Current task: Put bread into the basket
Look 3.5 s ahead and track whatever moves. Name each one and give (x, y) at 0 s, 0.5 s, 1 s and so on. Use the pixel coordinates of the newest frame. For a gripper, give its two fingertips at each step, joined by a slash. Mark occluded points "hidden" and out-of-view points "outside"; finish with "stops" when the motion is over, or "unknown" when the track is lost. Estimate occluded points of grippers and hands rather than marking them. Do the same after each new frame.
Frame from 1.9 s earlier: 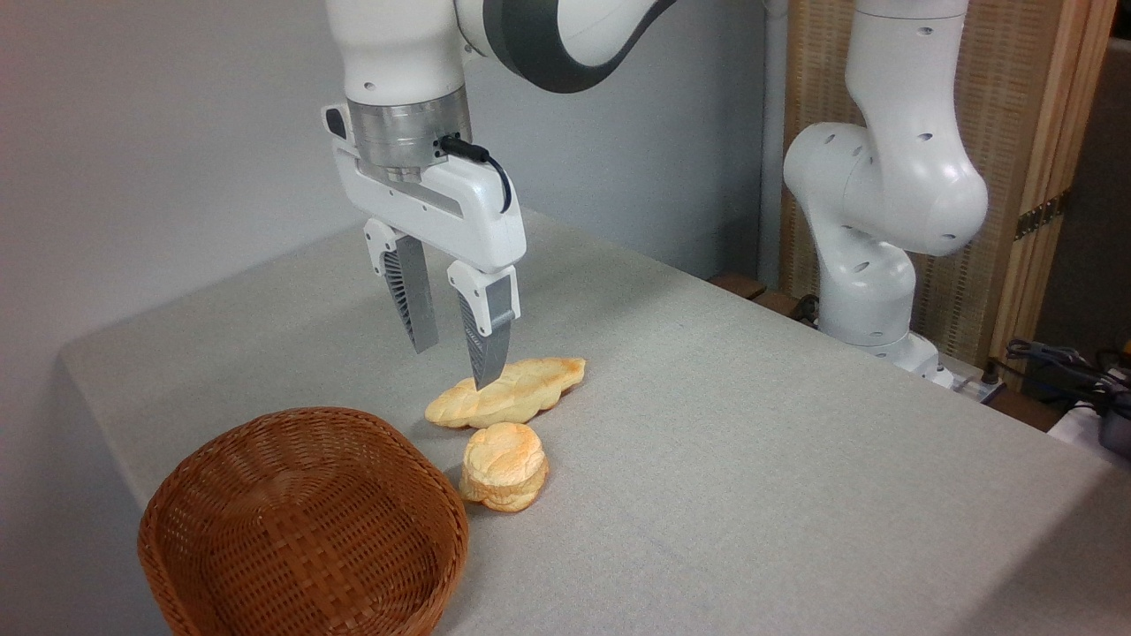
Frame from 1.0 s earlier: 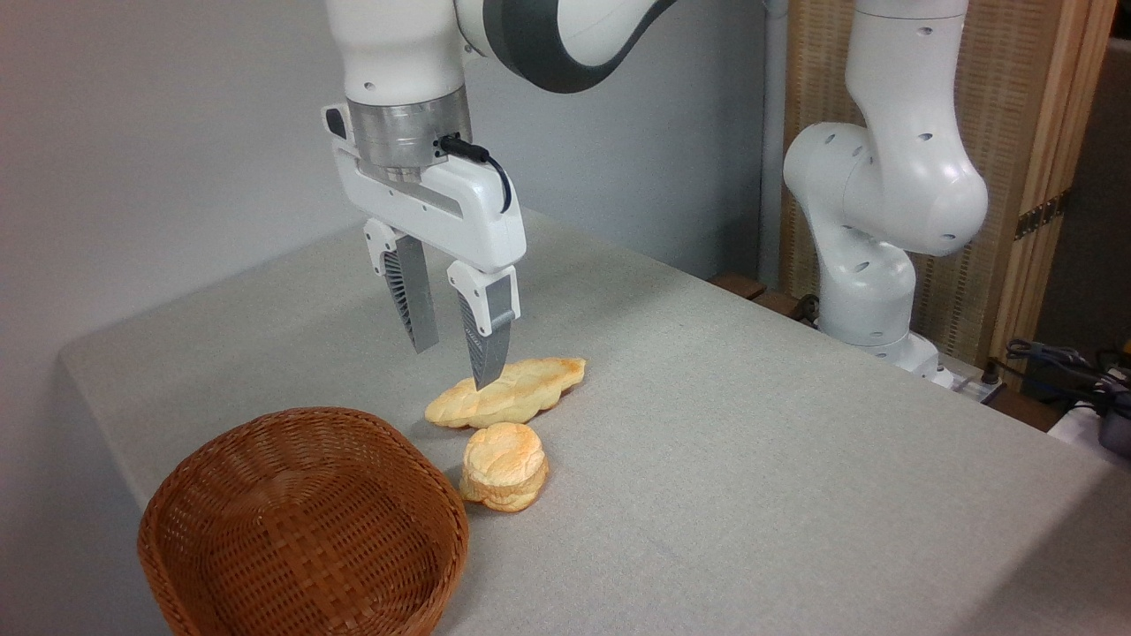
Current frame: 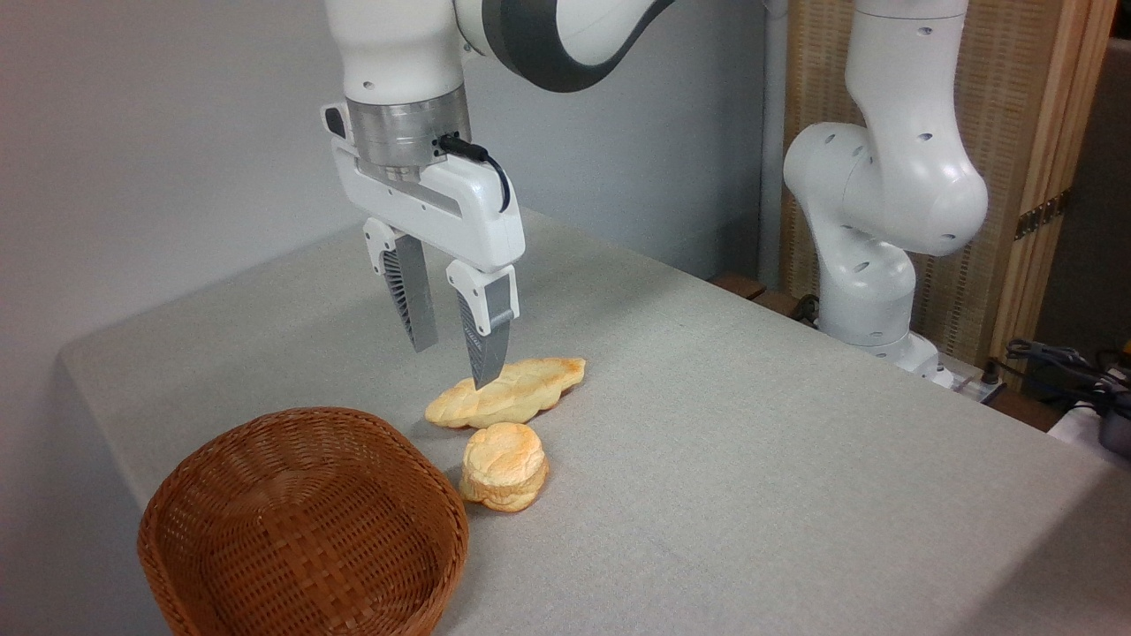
round bread pastry: (504, 466) (506, 469) (509, 472) (513, 473) (506, 473) (487, 447) (417, 433) (352, 426)
robot gripper: (428, 350)/(486, 387) (458, 397)/(513, 435) (488, 445)/(541, 482) (498, 457)/(542, 491) (494, 457)/(526, 483) (473, 429)/(494, 448) (407, 413)/(426, 430) (346, 403)/(364, 420)

